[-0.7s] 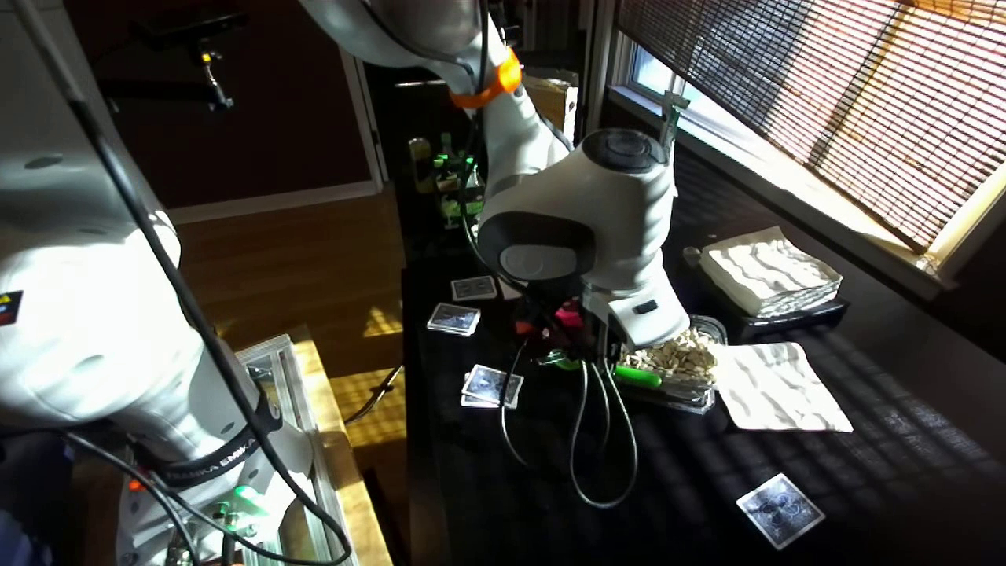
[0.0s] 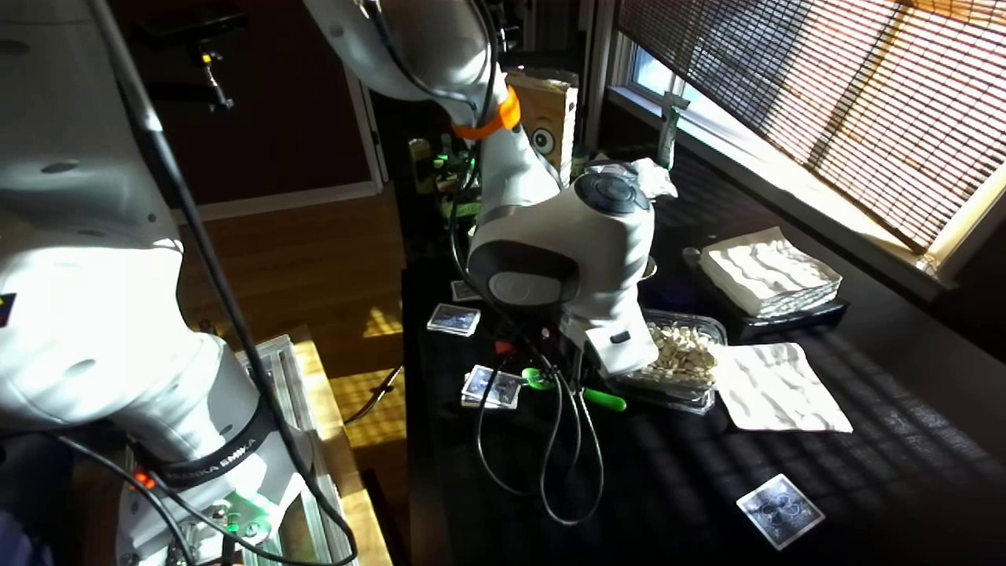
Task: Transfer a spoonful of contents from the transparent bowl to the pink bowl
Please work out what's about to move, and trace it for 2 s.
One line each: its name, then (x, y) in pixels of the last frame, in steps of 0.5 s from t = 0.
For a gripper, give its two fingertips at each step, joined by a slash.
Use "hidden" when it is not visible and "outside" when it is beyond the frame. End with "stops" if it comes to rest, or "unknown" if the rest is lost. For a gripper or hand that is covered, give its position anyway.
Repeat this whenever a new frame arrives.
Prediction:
gripper: (578, 398)/(581, 389) (566, 406)/(572, 388) (567, 405)/(580, 364) (579, 385)/(584, 336) (591, 364)/(587, 313)

